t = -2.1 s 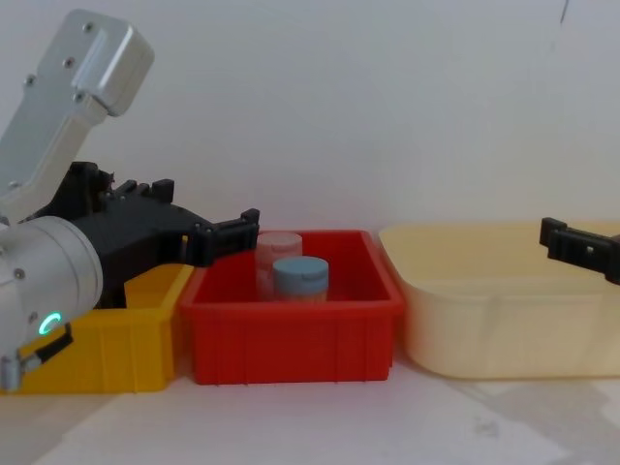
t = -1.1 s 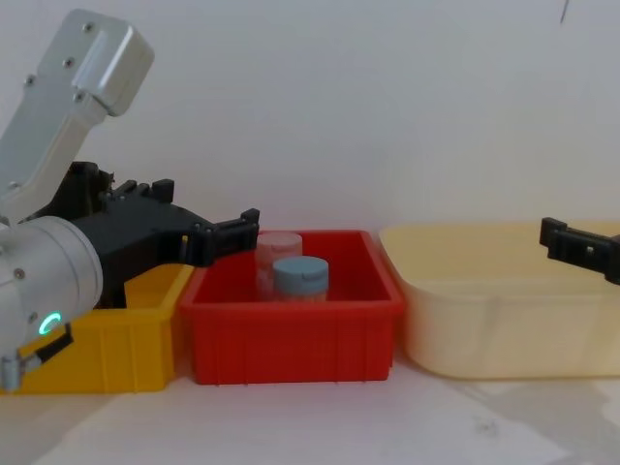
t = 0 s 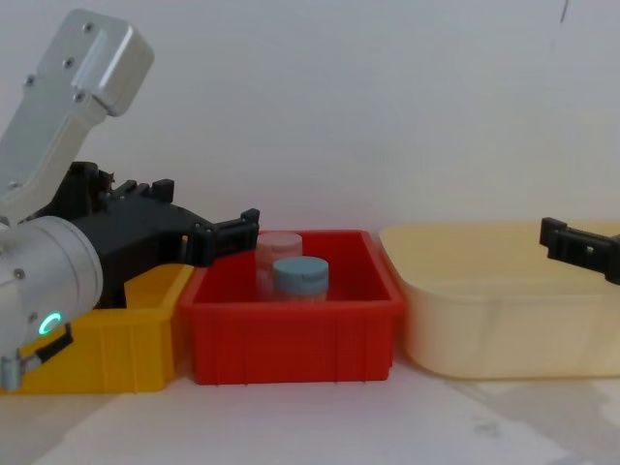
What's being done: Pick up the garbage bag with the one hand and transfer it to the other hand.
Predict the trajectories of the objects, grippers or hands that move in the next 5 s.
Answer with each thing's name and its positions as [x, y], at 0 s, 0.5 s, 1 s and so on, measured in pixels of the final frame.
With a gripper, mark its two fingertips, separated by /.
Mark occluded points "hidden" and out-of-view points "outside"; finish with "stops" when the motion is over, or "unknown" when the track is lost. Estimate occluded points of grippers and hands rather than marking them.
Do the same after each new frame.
left gripper: [251, 228]/[165, 194] [254, 216]/[169, 184] [247, 171]/[167, 147] [178, 142]/[100, 122] [95, 134]/[37, 120] [48, 133]/[0, 122] [56, 151]/[0, 143] [72, 177]/[8, 171] [98, 194]/[28, 186] [113, 204]/[44, 195] [113, 205]/[53, 197]
right gripper: [547, 234]/[618, 219] [519, 221]/[603, 209] [425, 176]/[504, 171] [328, 152]/[371, 150] [276, 150]/[316, 145] [245, 155]/[283, 147] [248, 168]/[287, 157] [259, 177]/[298, 165] [270, 183]/[308, 171] [273, 193]/[312, 181] [266, 211]/[305, 197]

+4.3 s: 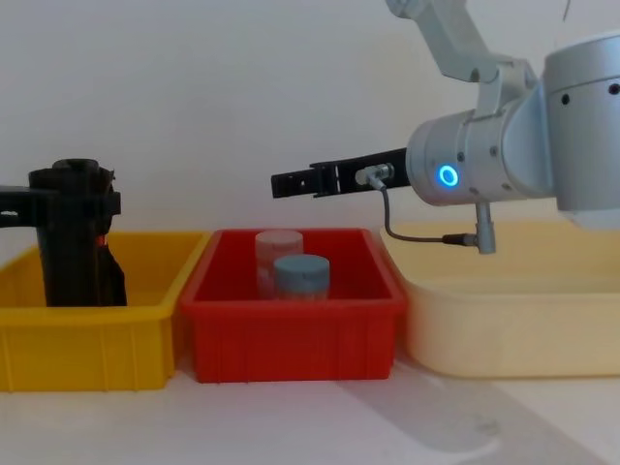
black garbage bag roll: [68, 262] [70, 262] [73, 262] [75, 262] [75, 262] [75, 262] [75, 262] [75, 262] [75, 262] [81, 199] [118, 80]
toothpick jar with blue lid: [300, 301] [300, 301] [300, 301] [300, 301] [300, 301] [300, 301] [300, 301] [300, 301] [300, 301] [297, 230] [326, 114]
left gripper: [113, 203]/[41, 195] [113, 205]/[50, 197] [113, 206]/[59, 198] [113, 206]/[64, 200] [113, 206]/[64, 200] [113, 206]/[65, 200] [113, 206]/[65, 200] [113, 206]/[65, 200] [113, 205]/[65, 199] [125, 144]/[77, 139] [163, 15]/[112, 16]
right gripper: [276, 186]/[315, 174] [269, 204]/[308, 190] [261, 221]/[301, 206] [257, 238]/[296, 222] [258, 254]/[296, 238] [259, 270]/[296, 254] [266, 274]/[294, 260] [268, 274]/[294, 261] [269, 273]/[294, 260] [270, 188]/[300, 176] [302, 68]/[334, 61]

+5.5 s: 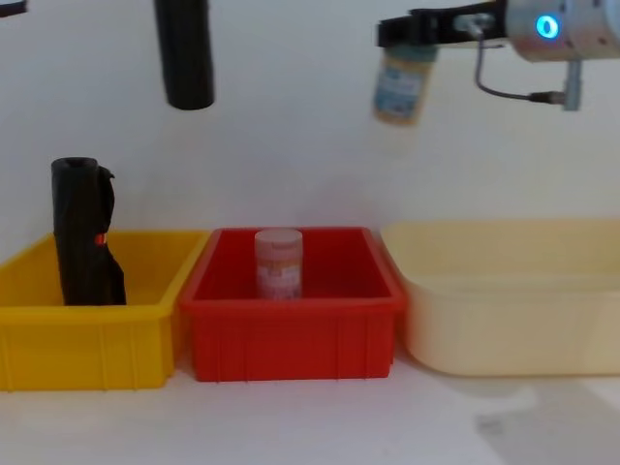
black garbage bag roll: [182, 15] [251, 30] [288, 49] [313, 61] [315, 63] [315, 63] [315, 63] [315, 63] [317, 63] [321, 62] [327, 60]
toothpick jar with blue lid: [404, 78] [511, 118] [541, 217] [525, 275] [500, 274] [508, 274] stops
left gripper: [208, 0]/[163, 0] [263, 0]/[223, 0] [300, 0]/[265, 0] [325, 0]/[293, 0] stops
right gripper: [382, 34]/[412, 27] [488, 78]/[518, 71] [522, 102]/[556, 94] [541, 119]/[580, 109] [515, 114]/[562, 105] [462, 99]/[518, 90] [390, 87]/[453, 79] [315, 77]/[383, 68] [289, 70]/[353, 62] [288, 66]/[348, 58] [287, 61]/[345, 53]

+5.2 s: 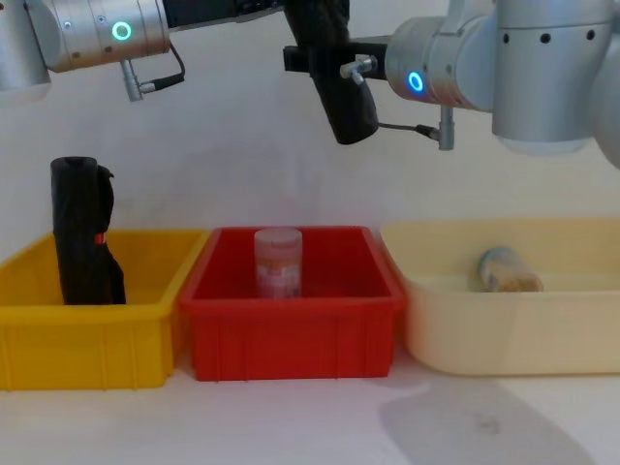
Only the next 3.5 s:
black garbage bag roll: [329, 59] [331, 57] [335, 63] [365, 96] [440, 134] [515, 172] hidden hidden
toothpick jar with blue lid: [510, 274] [506, 274] [508, 274] [506, 274] [514, 274] [522, 274] [546, 274] [575, 274]
right gripper: [288, 59]/[345, 51] [294, 57]/[332, 52] [296, 57]/[335, 52] [323, 57]/[362, 51] [397, 63]/[436, 57] [471, 70]/[510, 64] [500, 74]/[540, 68] [519, 78]/[558, 72]

